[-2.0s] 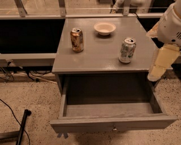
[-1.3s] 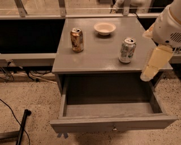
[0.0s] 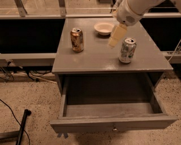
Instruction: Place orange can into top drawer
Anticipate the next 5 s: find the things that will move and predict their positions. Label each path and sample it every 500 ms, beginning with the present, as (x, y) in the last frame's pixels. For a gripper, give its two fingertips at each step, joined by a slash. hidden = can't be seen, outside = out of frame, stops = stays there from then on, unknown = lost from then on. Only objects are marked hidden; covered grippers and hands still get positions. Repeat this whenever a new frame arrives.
orange can: (77, 40) (77, 40) (77, 40) (77, 40) (77, 40) (77, 40) (77, 40) (77, 40) (77, 38) (82, 37) (86, 36)
robot gripper: (110, 47)/(113, 14) (99, 42)/(103, 11) (89, 39)/(94, 10) (81, 40)/(86, 17) (74, 42)/(80, 20) (73, 42)/(80, 22) (74, 43)/(81, 23) (73, 42)/(79, 26) (74, 39)/(77, 29) (79, 38)/(82, 27) (84, 38)/(86, 25)

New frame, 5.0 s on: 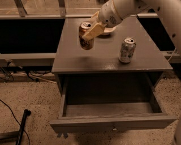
orange can: (86, 36) (82, 45) (81, 52) (82, 59) (86, 70) (92, 82) (92, 89) (92, 90) (95, 96) (97, 99) (97, 101)
robot gripper: (84, 38)/(86, 25) (79, 49)/(81, 34) (79, 56)/(79, 40) (81, 63)/(80, 47) (85, 75)/(84, 58) (91, 87)/(90, 70) (92, 96)/(90, 77) (92, 97)/(91, 78) (94, 102)/(93, 84) (95, 105)/(95, 88) (96, 106)/(97, 89)

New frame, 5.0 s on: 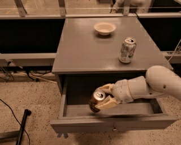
orange can: (97, 101) (98, 101) (98, 101) (99, 102) (101, 102) (103, 101) (104, 101) (104, 101) (105, 102) (105, 103) (105, 105)
robot gripper: (96, 106)/(97, 89) (97, 106)/(98, 90) (98, 106)/(98, 90) (99, 106)/(99, 90) (101, 106)/(101, 90) (102, 105)/(103, 90) (103, 105)/(104, 90) (103, 105)/(104, 90) (105, 107)/(105, 88) (106, 111)/(105, 85) (108, 115)/(106, 83)

